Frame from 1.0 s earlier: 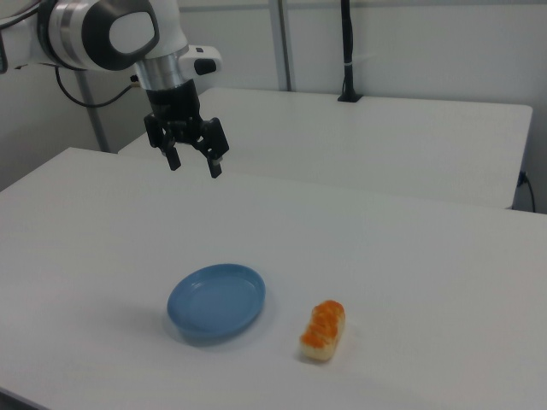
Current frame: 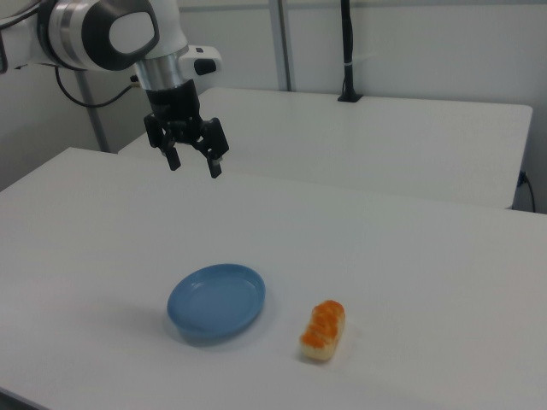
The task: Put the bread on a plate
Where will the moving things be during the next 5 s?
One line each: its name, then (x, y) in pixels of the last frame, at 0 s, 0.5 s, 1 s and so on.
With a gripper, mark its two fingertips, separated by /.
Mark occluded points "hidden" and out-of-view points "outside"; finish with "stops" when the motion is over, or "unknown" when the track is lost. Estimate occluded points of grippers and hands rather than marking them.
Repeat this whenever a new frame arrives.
bread roll: (323, 330) (323, 330) (323, 330) (323, 330) (323, 330) (324, 330) (325, 331) (321, 325) (291, 309) (250, 290) (210, 271)
gripper: (217, 175)/(180, 169) (223, 177)/(186, 170) (253, 196)/(212, 189) (298, 239)/(255, 232) (327, 285)/(283, 276) (349, 323)/(305, 313) (346, 335)/(313, 328) (340, 333)/(313, 326) (309, 296)/(282, 289) (263, 259)/(238, 253) (224, 267)/(201, 261)

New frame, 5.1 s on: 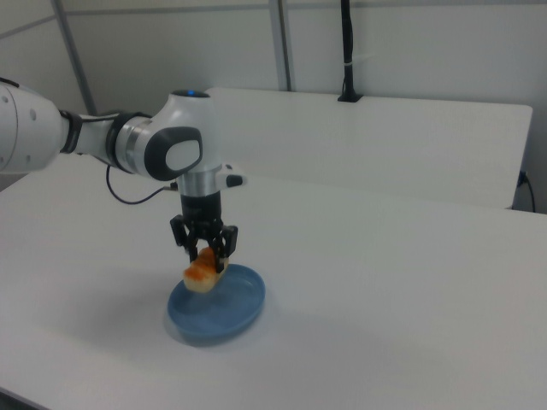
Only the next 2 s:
bread roll: (206, 269) (204, 287) (203, 295) stops
gripper: (221, 272)/(197, 266) (225, 288)/(192, 280) (238, 245)/(205, 235) (218, 179)/(181, 172) (214, 178)/(177, 170)

